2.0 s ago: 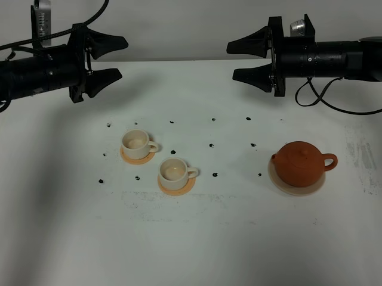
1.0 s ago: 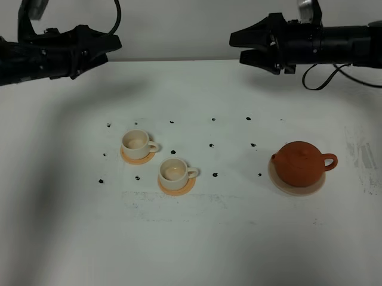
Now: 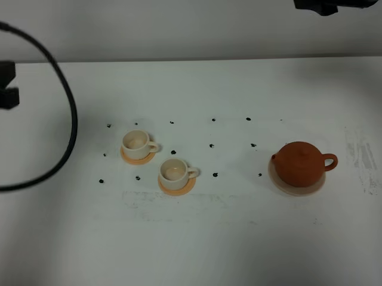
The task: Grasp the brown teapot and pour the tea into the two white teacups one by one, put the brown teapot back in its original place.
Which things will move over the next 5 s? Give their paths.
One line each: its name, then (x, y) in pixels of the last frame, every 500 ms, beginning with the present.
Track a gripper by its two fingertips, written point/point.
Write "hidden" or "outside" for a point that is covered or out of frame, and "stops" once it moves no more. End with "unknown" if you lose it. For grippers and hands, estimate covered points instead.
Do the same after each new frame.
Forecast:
right gripper: (281, 0)/(295, 0) (305, 5)/(320, 1) (323, 40)/(341, 37) (339, 81)/(359, 80) (348, 138)/(370, 139) (347, 158)/(372, 157) (329, 168)/(360, 152) (320, 155)/(348, 137) (355, 132)/(376, 124) (351, 132)/(365, 129) (341, 119)/(355, 125)

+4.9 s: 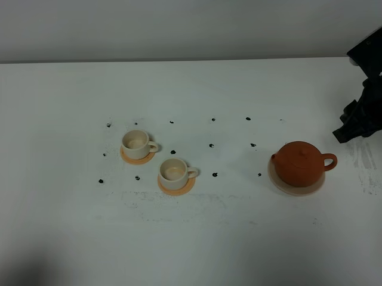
right gripper: (341, 119)/(356, 123) (339, 123)/(351, 133) (337, 130)/(347, 140) (333, 138)/(343, 147) (330, 146)/(340, 151) (330, 150)/(340, 153) (331, 154)/(340, 156) (331, 158)/(341, 159) (333, 159)/(343, 160) (346, 157)/(356, 159) (349, 159)/(360, 161)

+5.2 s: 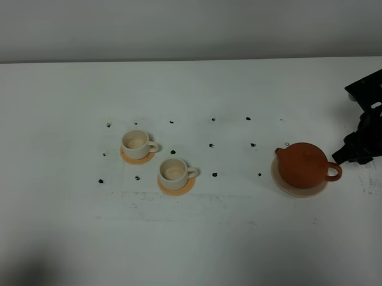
right gripper: (348, 160)/(359, 161) (343, 165)/(355, 166) (340, 172)/(352, 172) (334, 176)/(345, 174) (332, 172)/(344, 169) (342, 164)/(354, 162) (352, 165)/(365, 170) (344, 177)/(356, 184) (334, 185)/(347, 190) (328, 187)/(340, 190) (326, 184)/(339, 187)

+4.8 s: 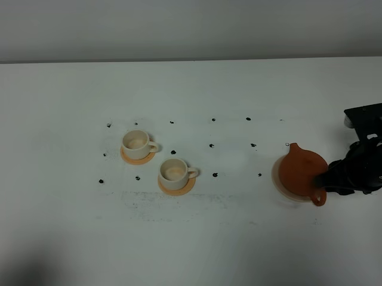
right gripper: (326, 188)/(339, 191) (326, 175)/(339, 179) (322, 178)/(335, 181) (318, 185)/(331, 186) (318, 187)/(331, 188) (317, 186)/(331, 186) (315, 184)/(329, 184) (314, 188)/(328, 187) (314, 191)/(327, 189) (314, 192)/(325, 190) (314, 193)/(323, 190)

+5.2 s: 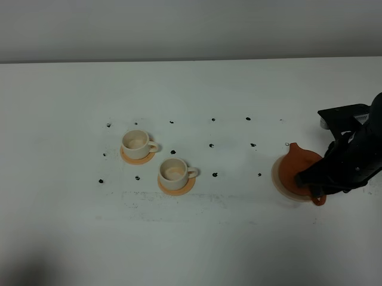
brown teapot: (303, 173) (304, 168) (305, 164) (293, 158) (266, 156) (244, 158) (231, 157) (219, 157) (217, 159) (214, 156) (211, 154)
right gripper: (314, 194)/(322, 191) (317, 190)/(324, 187) (319, 186)/(325, 183) (309, 182)/(314, 179) (285, 179)/(289, 176) (266, 176)/(270, 172) (255, 172)/(259, 168) (245, 169)/(248, 164) (245, 166)/(247, 162) (243, 161)/(244, 157) (240, 156)/(241, 152)

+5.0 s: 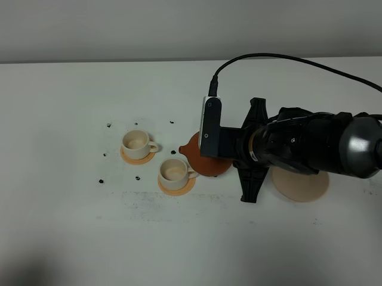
brown teapot: (211, 154) (209, 149) (207, 146) (207, 147) (207, 148) (209, 148) (206, 145) (205, 141) stops
right gripper: (240, 156)/(241, 151) (238, 149)/(239, 144) (236, 143)/(237, 139) (234, 141)/(234, 136) (234, 140)/(233, 135) (235, 138)/(234, 133) (232, 134)/(230, 130) (231, 130)/(229, 125) (229, 130)/(228, 125) stops

